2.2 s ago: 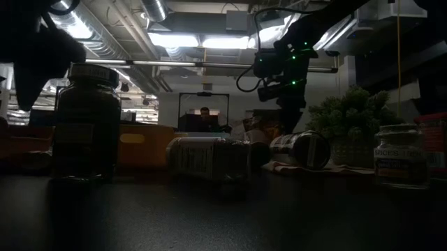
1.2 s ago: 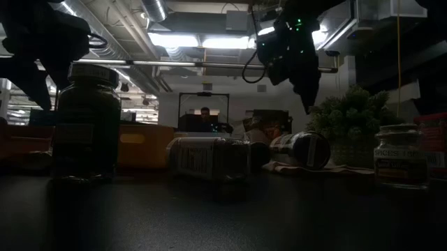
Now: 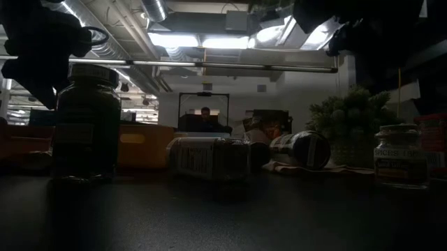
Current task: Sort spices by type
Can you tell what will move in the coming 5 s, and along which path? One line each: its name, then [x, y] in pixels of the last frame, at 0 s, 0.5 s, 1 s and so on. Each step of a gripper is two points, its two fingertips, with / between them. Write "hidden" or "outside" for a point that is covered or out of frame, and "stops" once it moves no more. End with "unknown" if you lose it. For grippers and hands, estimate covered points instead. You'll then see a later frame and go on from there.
small glass spice jar: [401, 156] [401, 156] [401, 156] [401, 156] [402, 156] [404, 156] [404, 156] [398, 152] [358, 124] [280, 85] [228, 75]
robot's left gripper: [56, 108]/[67, 98] [59, 107]/[69, 98] [59, 107]/[70, 98] [59, 107]/[70, 98] [61, 107]/[71, 98] [61, 107]/[71, 98] [61, 107]/[71, 98] [61, 107]/[71, 98] [61, 107]/[72, 98] [96, 92]/[101, 79] [166, 48]/[170, 31]
robot's right gripper: [403, 68]/[383, 82] outside/[397, 111] [437, 139]/[382, 142] [426, 152]/[375, 152] [421, 152]/[378, 152] outside/[387, 160] [446, 174]/[391, 171] [433, 172]/[390, 171] [371, 136]/[342, 140] [279, 89]/[265, 95] [229, 78]/[224, 84]

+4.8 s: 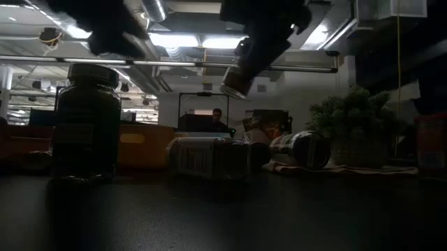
small glass spice jar: [240, 79] [218, 70] [211, 63] [205, 55] [200, 48] [199, 48] [199, 49] [199, 49] [199, 48] [198, 47] [191, 43]
robot's left gripper: [146, 55]/[149, 39] [178, 69]/[184, 59] [193, 71]/[196, 62] [196, 67]/[199, 58] stops
robot's right gripper: [241, 83]/[234, 88] [217, 70]/[215, 77] [206, 61]/[206, 70] [194, 49]/[195, 59] [194, 48]/[195, 59] [194, 48]/[195, 59] [194, 49]/[195, 61] [201, 36]/[201, 50] [225, 39]/[226, 46] [215, 49]/[217, 55] [205, 39]/[209, 47]

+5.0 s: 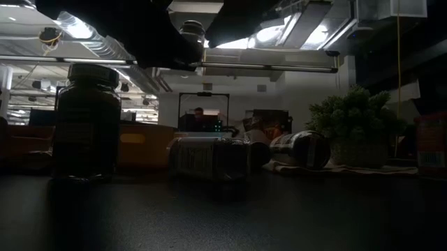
small glass spice jar: [191, 43] [177, 35] [109, 49] [62, 75] [44, 94] [34, 107] [33, 115] [33, 120] [30, 127] [25, 134] [22, 139]
robot's left gripper: [196, 67]/[199, 59] [183, 56]/[186, 47] [111, 71]/[113, 61] [59, 95]/[65, 87] [29, 113]/[39, 108] [22, 127]/[38, 126] [23, 133]/[40, 134] [23, 138]/[39, 139] [22, 140]/[39, 142] [22, 140]/[40, 140] [24, 128]/[41, 123]
robot's right gripper: [205, 39]/[209, 47] [217, 43]/[220, 48] [222, 43]/[225, 48] stops

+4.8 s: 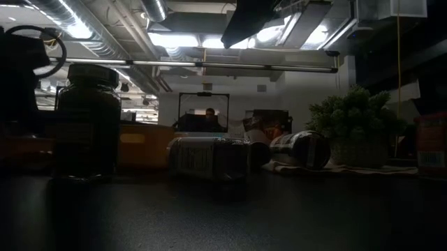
tall dark spice jar: [87, 123] [87, 123] [87, 123] [87, 123] [87, 123] [87, 123] [87, 123] [87, 123] [87, 123] [87, 123] [96, 124]
robot's left gripper: [22, 134]/[41, 131] [26, 116]/[41, 108] [46, 94]/[44, 79] [60, 73]/[45, 53] [82, 80]/[74, 66] [89, 82]/[80, 70] [85, 83]/[59, 71] [83, 100]/[52, 90] [84, 103]/[53, 93] [84, 103]/[53, 94] [94, 101]/[73, 91]
robot's right gripper: [222, 44]/[225, 49] [224, 45]/[227, 50] [227, 46]/[228, 51] [227, 45]/[228, 51] [227, 44]/[228, 51] [227, 44]/[228, 51] [227, 44]/[228, 52] [229, 33]/[227, 47] [230, 27]/[226, 41] stops

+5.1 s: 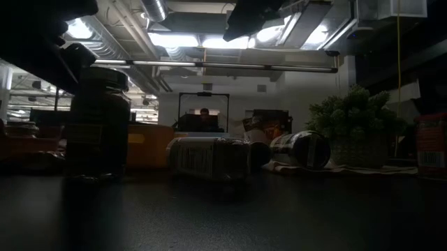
tall dark spice jar: [98, 124] [98, 124] [98, 124] [99, 124] [102, 124] [105, 124] [107, 124] stops
robot's left gripper: [98, 100]/[77, 92] [100, 93]/[76, 88] [102, 91]/[78, 88] [103, 90]/[79, 86] [105, 93]/[84, 90] [104, 93]/[83, 86] [99, 96]/[72, 92] [104, 92]/[79, 89] [104, 93]/[74, 82] [110, 92]/[72, 81] [122, 96]/[103, 75]

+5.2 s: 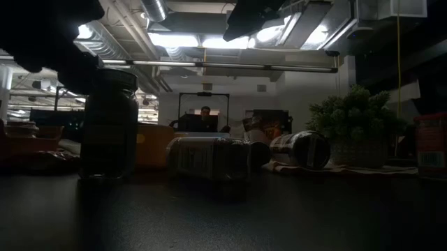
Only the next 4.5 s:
tall dark spice jar: [110, 124] [112, 112] [113, 99] [119, 84] [144, 57] [152, 71] [146, 106] [143, 127] hidden hidden
robot's left gripper: [123, 101]/[101, 83] [135, 113]/[117, 103] [133, 114]/[126, 107] [136, 64]/[130, 45] [156, 22]/[157, 8] [150, 71]/[159, 68] [156, 113]/[166, 112] [156, 131]/[166, 132] [153, 133]/[165, 133] [153, 134]/[166, 133]
robot's right gripper: [229, 26]/[225, 41] [228, 26]/[225, 40] [228, 26]/[225, 40] [228, 25]/[225, 40] [221, 20]/[219, 35] stops

